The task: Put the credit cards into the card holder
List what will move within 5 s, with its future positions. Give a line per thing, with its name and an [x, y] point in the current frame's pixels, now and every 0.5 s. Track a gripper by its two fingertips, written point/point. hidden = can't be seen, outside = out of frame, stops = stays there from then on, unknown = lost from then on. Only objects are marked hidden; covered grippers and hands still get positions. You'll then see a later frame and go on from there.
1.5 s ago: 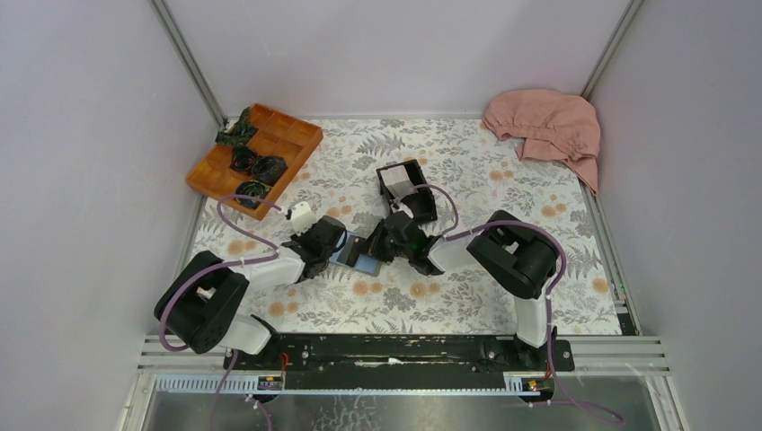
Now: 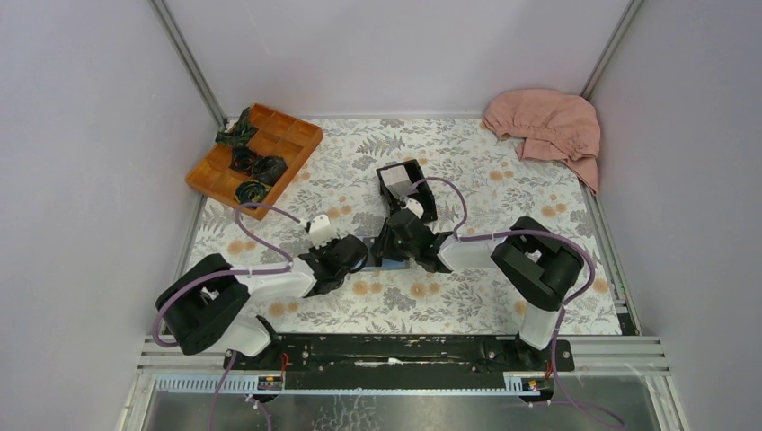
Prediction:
open blue-grey card holder: [381, 254] [386, 254] [391, 255] [396, 255] stops
robot's left gripper: [342, 256]/[342, 256] [346, 257]/[346, 257] [350, 258]/[350, 258] [364, 260]/[364, 260] [365, 260]/[365, 260] [364, 261]/[364, 261] [358, 265]/[359, 265] [336, 258]/[364, 249] [340, 240]/[367, 236] [350, 232]/[376, 229] [346, 232]/[373, 228]
robot's right gripper: [373, 248]/[380, 250] [376, 249]/[387, 250] [388, 250]/[398, 250] [387, 252]/[397, 251] [383, 254]/[393, 253] [383, 254]/[394, 253] [381, 250]/[393, 248] [391, 215]/[406, 213] [394, 180]/[414, 177] [397, 171]/[414, 169] [398, 172]/[415, 170]

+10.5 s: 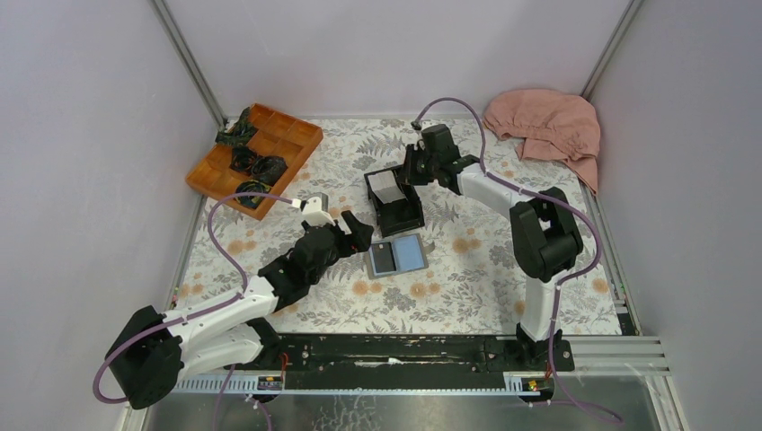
black credit card: hidden hidden hidden hidden hidden hidden hidden hidden [410, 267] [404, 278] [400, 283]
robot's left gripper: [345, 231]/[371, 226] [345, 231]/[371, 226] [346, 228]/[371, 224] [343, 232]/[368, 226] [343, 231]/[368, 225] [343, 231]/[368, 225] [342, 229]/[368, 224] [356, 234]/[380, 237] [382, 249]/[399, 264] [396, 270]/[402, 279] [401, 273]/[404, 279]
robot's right gripper: [398, 179]/[399, 179] [405, 181]/[405, 181] [401, 183]/[401, 183] [406, 181]/[406, 181] [407, 182]/[407, 182] [408, 188]/[408, 188] [417, 183]/[417, 183] [423, 215]/[423, 215] [416, 265]/[416, 265] [410, 276]/[410, 276] [407, 281]/[407, 281]

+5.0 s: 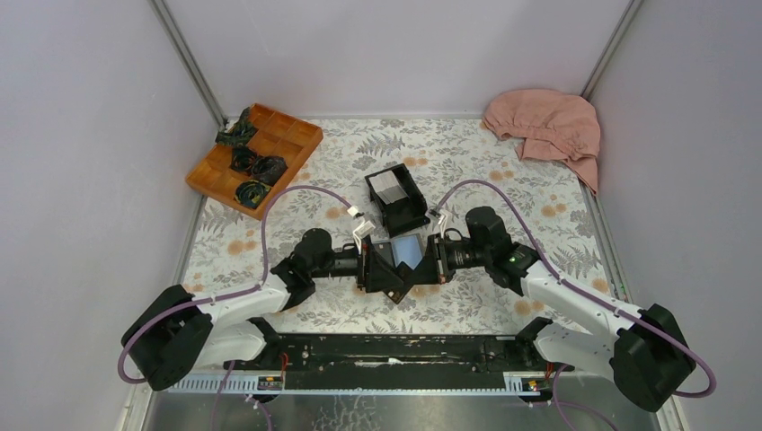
black box with card stack: [398, 199] [398, 199] [398, 199] [398, 197] [399, 189] [401, 176] [407, 166] [420, 160] [432, 154] [442, 151] [442, 152]
black credit card: [400, 283] [393, 267] [379, 255] [364, 248] [368, 247] [377, 250] [383, 253] stops
robot's left gripper: [401, 272]/[404, 280] [402, 276]/[402, 276] [380, 243]/[380, 243] [364, 244]/[364, 244] [369, 239]/[369, 239] [379, 244]/[379, 244] [382, 246]/[382, 246] stops
robot's right gripper: [407, 281]/[407, 281] [405, 280]/[407, 279] [406, 255]/[410, 254] [386, 236]/[386, 236] [379, 225]/[379, 225] [383, 202]/[383, 202] [368, 177]/[368, 177] [376, 166]/[376, 166] [400, 167]/[400, 167] [408, 162]/[413, 161] [412, 196]/[426, 193]

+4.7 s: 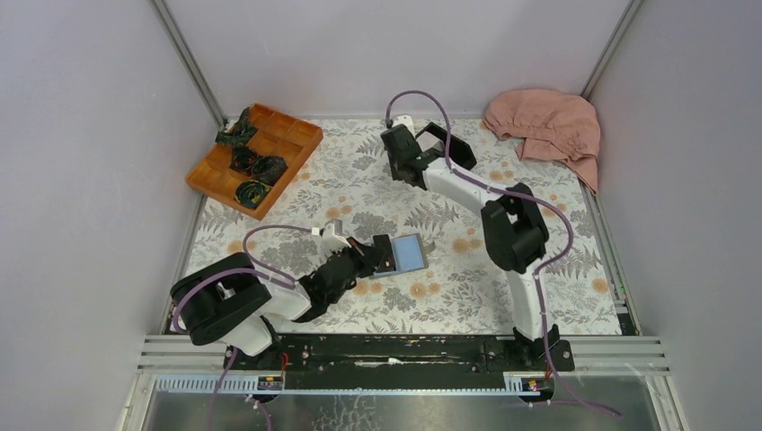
black credit card: [383, 252] [383, 254] [384, 256] [388, 256] [392, 256] [395, 257] stops
robot's left gripper: [384, 247]/[384, 247] [385, 249]/[385, 249] [385, 251]/[385, 251] [389, 249]/[389, 249] [392, 252]/[392, 252] [395, 253]/[395, 253] stops
robot's right gripper: [400, 170]/[407, 168] [418, 218]/[431, 217] [420, 240]/[427, 239] [422, 242]/[429, 242] [423, 243]/[429, 243] [424, 244]/[430, 244] [425, 244]/[430, 244] [424, 242]/[429, 242] stops

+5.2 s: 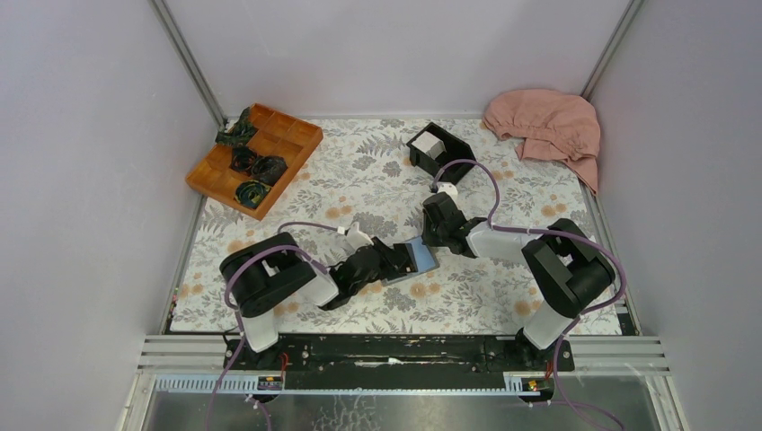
open blue-grey card holder: [407, 261] [413, 264] [411, 267] [410, 269] [399, 272] [393, 273] [390, 273] stops
black credit card: [402, 260] [408, 264] [406, 267] [404, 270] [393, 273] [388, 274] stops
robot's left gripper: [403, 257]/[405, 256] [407, 262]/[418, 257] [405, 268]/[418, 262] [401, 269]/[421, 264] [390, 273]/[412, 270] [381, 273]/[406, 268] stops
robot's right gripper: [424, 236]/[428, 236] [423, 235]/[428, 235] [423, 235]/[428, 235] [423, 235]/[428, 235] [423, 235]/[428, 235] [425, 238]/[429, 238] [428, 257]/[429, 257] [418, 267]/[418, 267] stops

